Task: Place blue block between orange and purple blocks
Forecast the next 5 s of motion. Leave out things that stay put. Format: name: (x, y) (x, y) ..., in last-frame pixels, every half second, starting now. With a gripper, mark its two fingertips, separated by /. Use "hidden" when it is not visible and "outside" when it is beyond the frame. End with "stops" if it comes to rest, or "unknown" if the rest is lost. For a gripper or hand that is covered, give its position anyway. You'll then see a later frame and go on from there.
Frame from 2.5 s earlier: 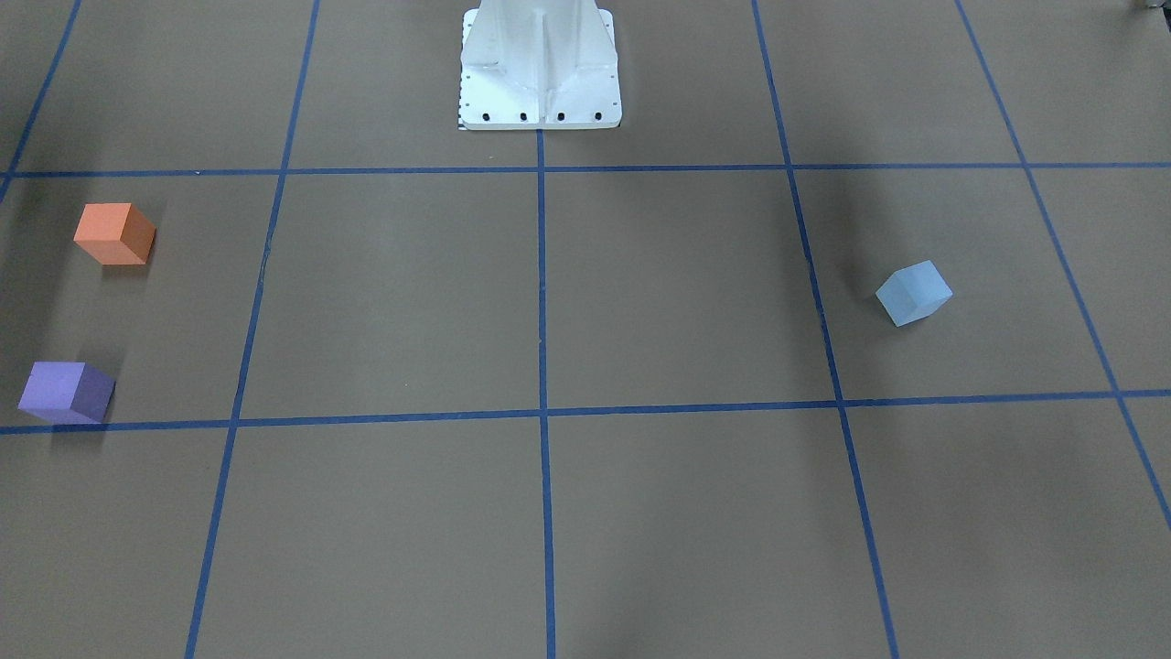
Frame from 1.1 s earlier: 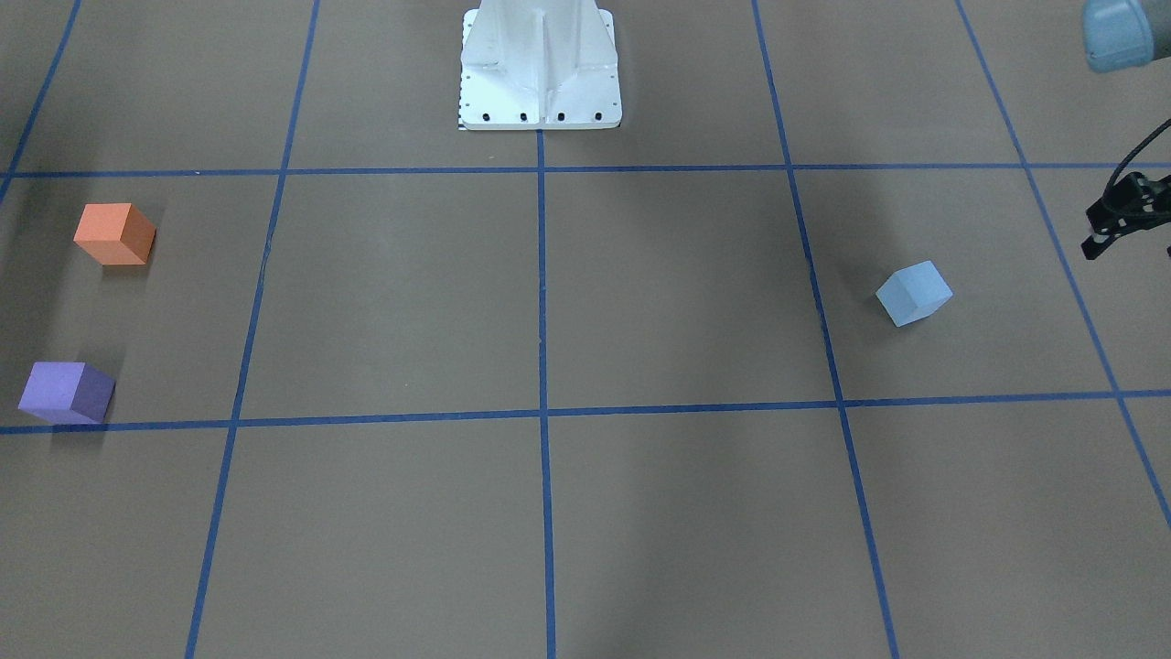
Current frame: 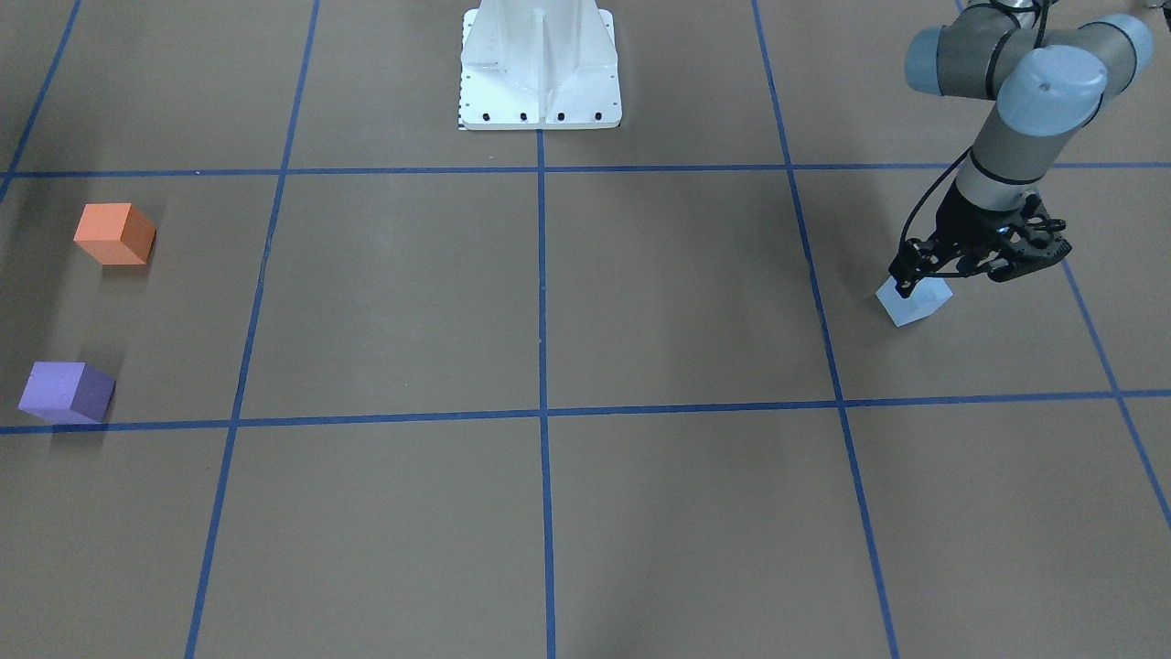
light blue block: (913, 293) (913, 293) (906, 292) (830, 284) (754, 275) (678, 270) (601, 301) (553, 317) (542, 314) stops
robot's left gripper: (956, 275)/(900, 293) (938, 275)/(882, 292) (931, 277)/(886, 291) (923, 277)/(891, 285) (869, 270)/(833, 275) (693, 256)/(654, 254) (586, 288)/(547, 287) (570, 308)/(534, 307) (560, 305)/(524, 303) (573, 302)/(509, 299) (633, 312)/(560, 309)
robot's right gripper: outside outside outside outside outside outside outside outside outside outside (223, 193)/(120, 200)

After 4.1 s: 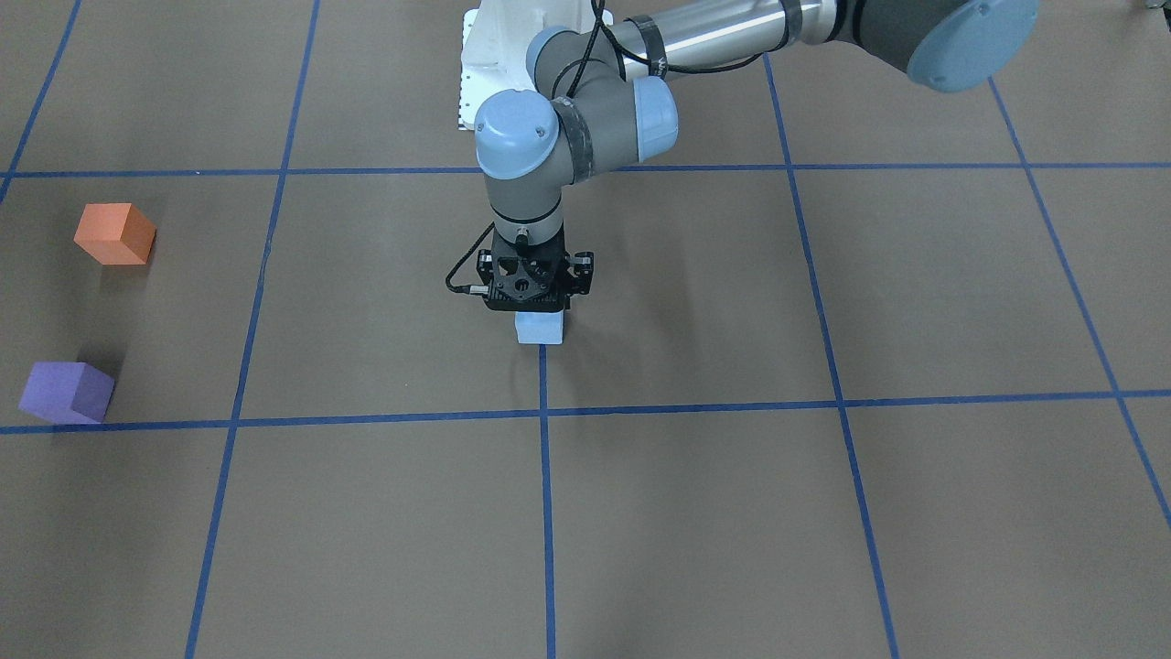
light blue block: (540, 313) (540, 313) (540, 313) (540, 313) (540, 313) (540, 313) (542, 302) (545, 282) (549, 262) (458, 229) (266, 222)
robot's left gripper: (561, 304)/(521, 302) (574, 304)/(509, 300) (674, 314)/(600, 311) (898, 308)/(822, 306) (1028, 299)/(949, 299) (1086, 295)/(1004, 293) (1093, 296)/(1011, 294) (1095, 296)/(1012, 295) (1096, 295)/(1014, 294) (1146, 289)/(1061, 283) outside
robot's right gripper: outside outside (282, 195)/(181, 201) (506, 232)/(424, 233) (572, 283)/(503, 282) (570, 307)/(505, 305) (570, 313)/(507, 311) (562, 316)/(518, 315) (573, 298)/(533, 298) (527, 208)/(477, 208) (266, 227)/(208, 230)

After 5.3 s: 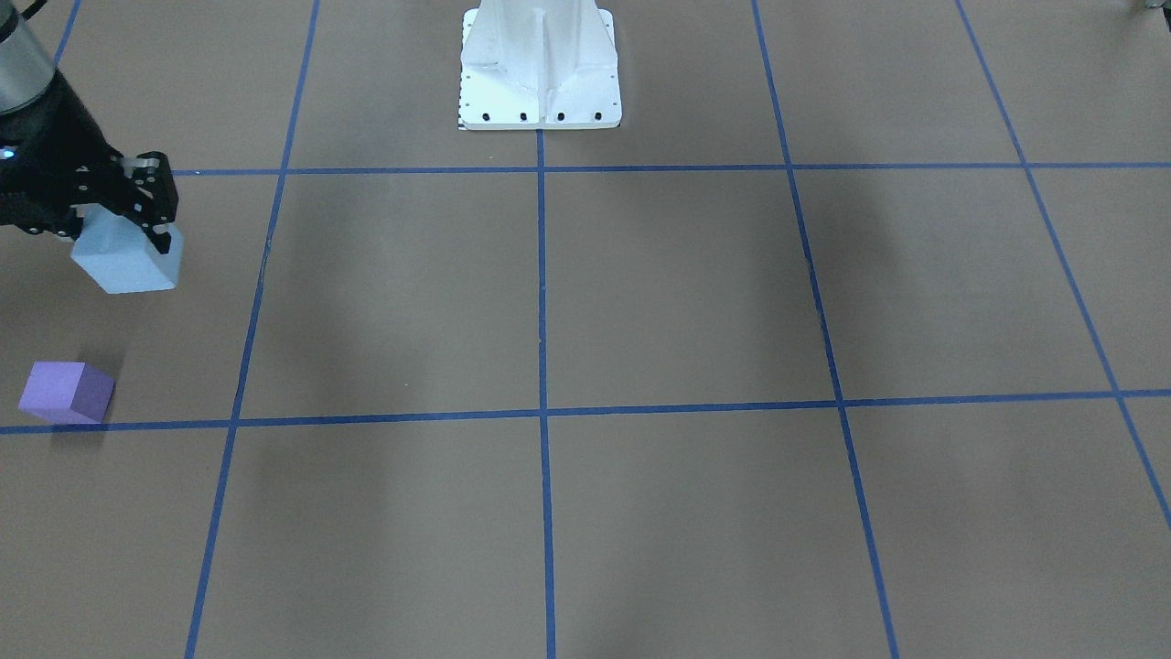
light blue block: (126, 251) (77, 280) (35, 307) (62, 304) (85, 303) (88, 306) stops
robot's right gripper: (129, 255)/(70, 261) (52, 281)/outside (64, 306)/(17, 310) (102, 301)/(58, 304) (109, 302)/(65, 304) (111, 306)/(67, 308) (119, 305)/(56, 307) (109, 294)/(35, 300) outside outside outside

